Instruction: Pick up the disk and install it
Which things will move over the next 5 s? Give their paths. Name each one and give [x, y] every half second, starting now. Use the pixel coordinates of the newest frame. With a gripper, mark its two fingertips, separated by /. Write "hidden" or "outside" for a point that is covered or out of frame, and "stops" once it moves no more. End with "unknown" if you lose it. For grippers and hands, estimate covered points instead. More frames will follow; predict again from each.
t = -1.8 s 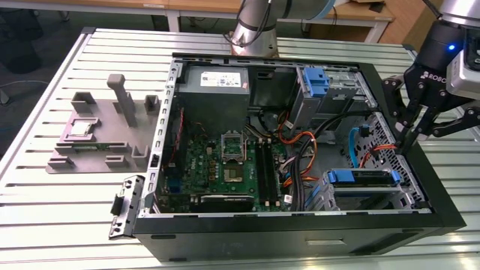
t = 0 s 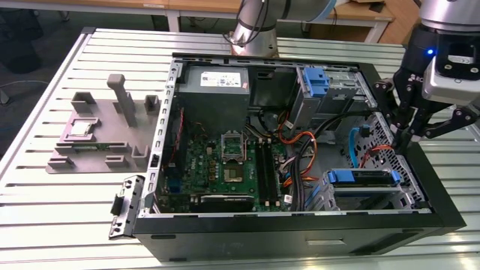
red and orange power cable: [376, 151] [374, 150] [373, 148] [372, 147] [371, 147] [371, 146] [371, 145] [370, 144] stops
gripper: [404, 149]/[400, 147] [402, 148]/[397, 146] [398, 145]/[393, 143] [397, 144]/[393, 142] [396, 143]/[392, 140] [393, 138]/[390, 136] [392, 137]/[388, 134] [392, 137]/[388, 134] [392, 137]/[389, 134] [390, 137]/[387, 135] [388, 138]/[384, 135]

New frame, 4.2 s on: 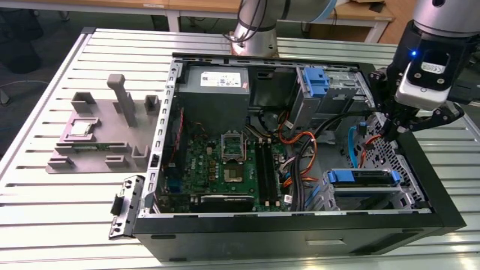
gripper: [392, 137]/[389, 134] [388, 137]/[384, 135] [389, 138]/[385, 136] [390, 140]/[386, 137] [386, 140]/[382, 138] [385, 142]/[381, 140] [385, 144]/[381, 142] [384, 146]/[381, 144] [386, 147]/[383, 145] [386, 148]/[383, 145] [381, 141]/[378, 138]

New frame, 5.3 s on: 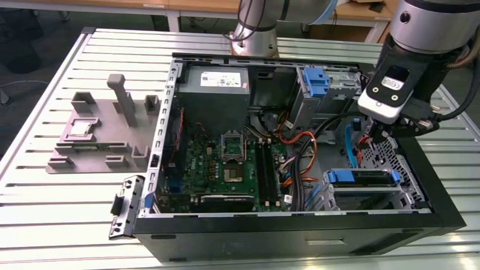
gripper: [380, 140]/[377, 137] [382, 142]/[379, 139] [382, 143]/[380, 140] [382, 143]/[380, 140] [382, 143]/[380, 140] [381, 144]/[378, 141] [381, 147]/[378, 143] [382, 149]/[379, 145] stops

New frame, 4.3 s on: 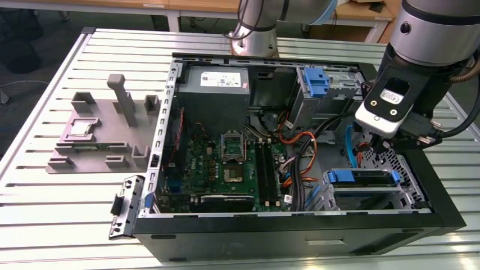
gripper: [381, 149]/[379, 146] [381, 151]/[378, 147] [381, 151]/[378, 147] [381, 152]/[378, 148] [380, 151]/[377, 147] [380, 153]/[378, 149] [381, 155]/[379, 151] [383, 159]/[380, 155] [384, 163]/[382, 159] [384, 168]/[381, 164] [383, 170]/[381, 166]

